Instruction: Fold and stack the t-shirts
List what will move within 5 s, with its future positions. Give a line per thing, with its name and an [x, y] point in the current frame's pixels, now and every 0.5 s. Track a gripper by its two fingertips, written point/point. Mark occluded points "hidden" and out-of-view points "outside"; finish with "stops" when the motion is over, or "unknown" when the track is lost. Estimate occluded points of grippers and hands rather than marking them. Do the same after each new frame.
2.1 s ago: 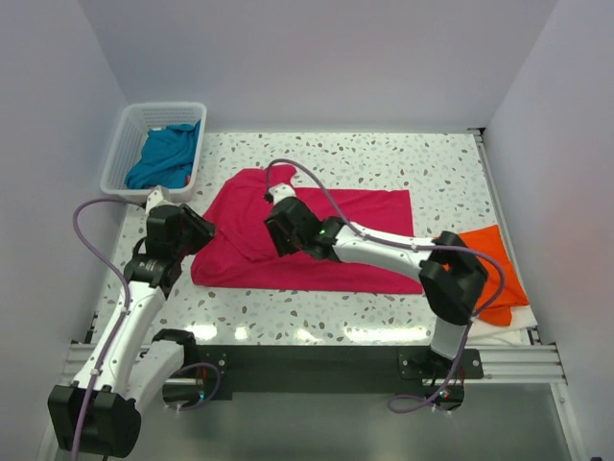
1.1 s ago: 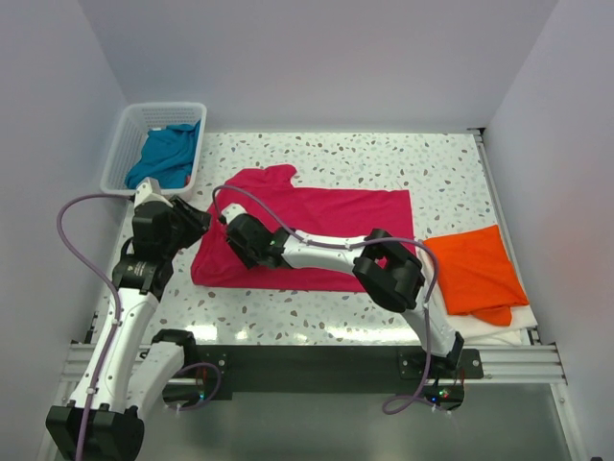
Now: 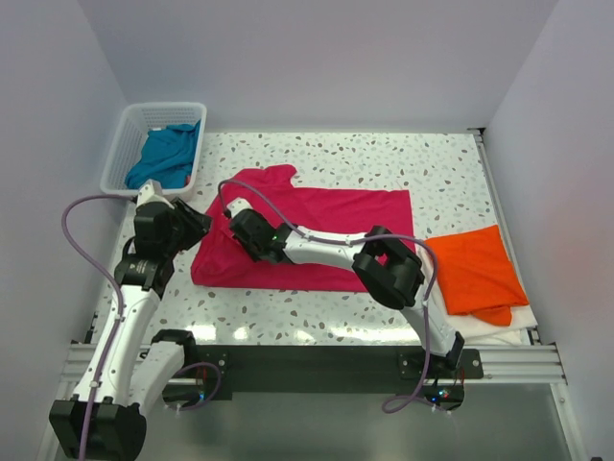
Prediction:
robot's left gripper: [199, 226]/[210, 218] [206, 241]/[216, 233] [210, 250]/[219, 242] [207, 258]/[214, 252] [206, 264]/[209, 262] [207, 264]/[209, 262] [206, 264]/[208, 262] [204, 264]/[206, 262] stops
robot's right gripper: [256, 246]/[256, 246] [266, 235]/[266, 235] [273, 227]/[273, 227] [277, 226]/[286, 221] [246, 240]/[251, 238] [244, 241]/[248, 238] [248, 232]/[252, 229] [259, 233]/[264, 230] [272, 229]/[277, 227] [262, 217]/[268, 214] [243, 251]/[248, 249]

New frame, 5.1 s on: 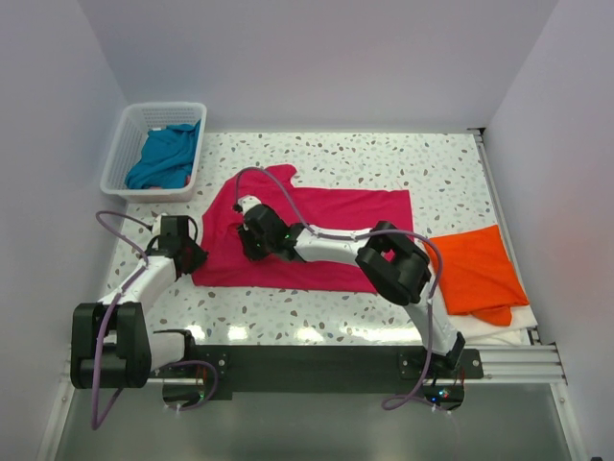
robot's left gripper: [200, 261]/[202, 259] [199, 262]/[201, 260] [198, 262]/[200, 260] [199, 262]/[201, 260] [199, 262]/[201, 260] [200, 262]/[201, 260] [199, 262]/[201, 261] [194, 240]/[206, 229] [221, 259]/[239, 248] [207, 283]/[225, 267] [202, 291]/[219, 275]
robot's right gripper: [245, 252]/[249, 249] [246, 239]/[251, 237] [260, 228]/[264, 226] [254, 231]/[259, 229] [239, 244]/[244, 241] [243, 240]/[248, 238] [256, 227]/[261, 225] [291, 199]/[306, 197] [364, 256]/[385, 259] [389, 274]/[417, 285] [394, 277]/[422, 288]

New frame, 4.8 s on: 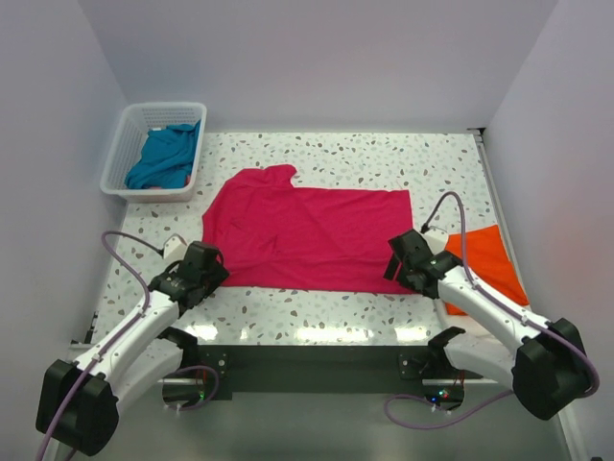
crimson t-shirt: [302, 237] [302, 237] [302, 237] [302, 238] [302, 240] [303, 249] [302, 255] stops
robot's left gripper: [203, 289]/[221, 273] [200, 294]/[217, 279] [195, 287]/[211, 272] [201, 276]/[203, 275] [196, 277]/[197, 276] [193, 280]/[194, 279] [182, 276]/[200, 255] [209, 215]/[233, 204] [228, 182]/[251, 182] [234, 185]/[253, 187] [239, 182]/[256, 184]
robot's right gripper: [393, 275]/[421, 287] [397, 277]/[421, 288] [395, 281]/[414, 290] [401, 283]/[403, 284] [398, 286]/[398, 286] [403, 301]/[403, 301] [390, 295]/[418, 309] [371, 243]/[399, 252] [350, 212]/[377, 217] [329, 195]/[352, 199] [315, 188]/[336, 194]

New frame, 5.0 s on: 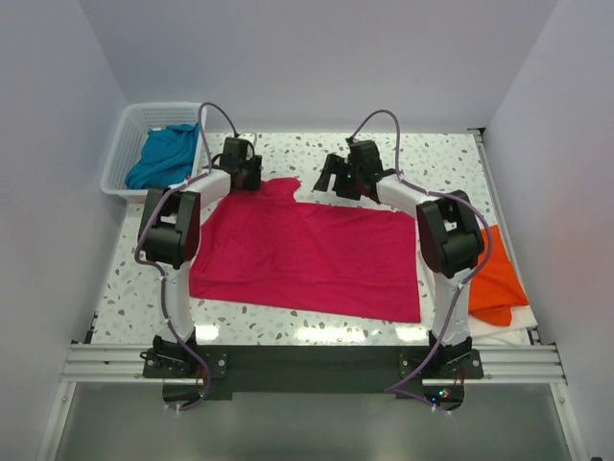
robot's left gripper: [239, 182]/[256, 184] [245, 182]/[255, 183] [247, 180]/[256, 181] [246, 179]/[256, 180] [237, 174]/[250, 173] [236, 174]/[249, 173] [232, 176]/[247, 173] [233, 189]/[248, 185] [242, 193]/[257, 191] [249, 198]/[255, 198] [254, 195]/[254, 195]
robot's right gripper: [315, 188]/[336, 194] [300, 186]/[321, 191] [294, 184]/[314, 190] [288, 184]/[295, 187] [289, 185]/[289, 185] [279, 187]/[279, 187] [277, 217]/[277, 217] [276, 239]/[276, 239] [279, 241]/[279, 241] [278, 235]/[278, 235] [284, 231]/[284, 231]

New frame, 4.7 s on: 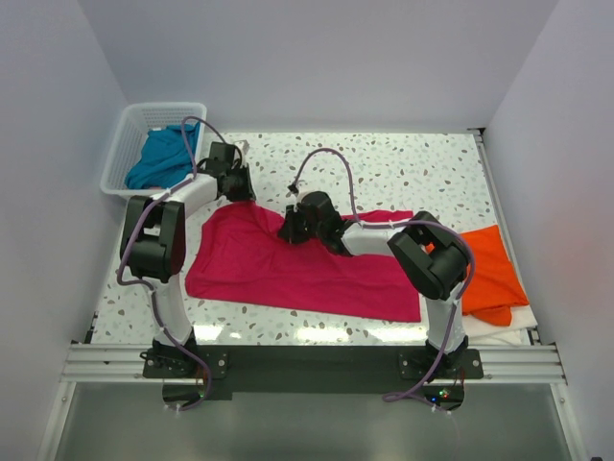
robot's left gripper: [254, 198]/[255, 198] [251, 183]/[251, 183] [238, 222]/[238, 222] [230, 229]/[242, 224] [250, 219]/[264, 217] [253, 240]/[265, 239] [257, 234]/[261, 234] [252, 236]/[268, 234] [260, 232]/[275, 230] [264, 235]/[276, 233] [267, 235]/[273, 234]
robot's right gripper: [279, 234]/[279, 234] [290, 227]/[290, 227] [300, 237]/[300, 237] [300, 251]/[307, 250] [287, 230]/[294, 229] [288, 243]/[293, 242] [294, 250]/[294, 250] [289, 254]/[289, 254] [287, 261]/[289, 260] [289, 260]/[292, 259] [295, 261]/[298, 260]

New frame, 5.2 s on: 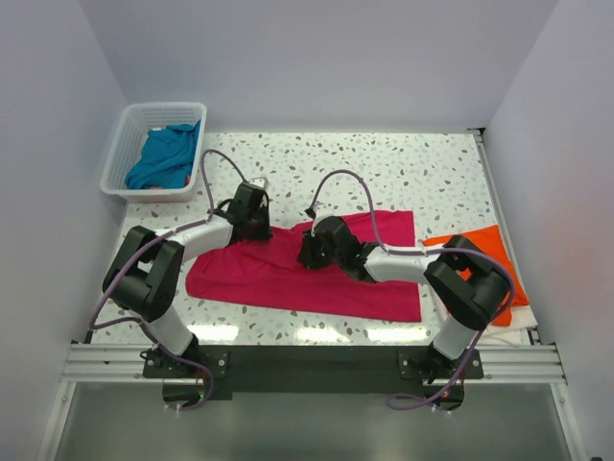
crimson t-shirt: [307, 267] [307, 267] [307, 267] [307, 266] [307, 266] [307, 266] [307, 266] [307, 265] [306, 263] [305, 261] [303, 254]
robot's left gripper: [268, 234]/[271, 234] [268, 225]/[268, 225] [261, 243]/[261, 243] [254, 258]/[254, 258] [250, 265]/[250, 265] [245, 265]/[245, 265] [248, 252]/[248, 252] [249, 212]/[249, 212] [243, 200]/[243, 200] [241, 183]/[241, 183] [241, 161]/[241, 161]
robot's right gripper: [298, 259]/[300, 258] [298, 260]/[303, 258] [299, 261]/[305, 259] [299, 262]/[306, 261] [302, 264]/[312, 263] [302, 228]/[313, 228] [380, 210]/[390, 214] [412, 213]/[420, 219] [409, 211]/[418, 217] [407, 209]/[411, 212] [407, 209]/[407, 209]

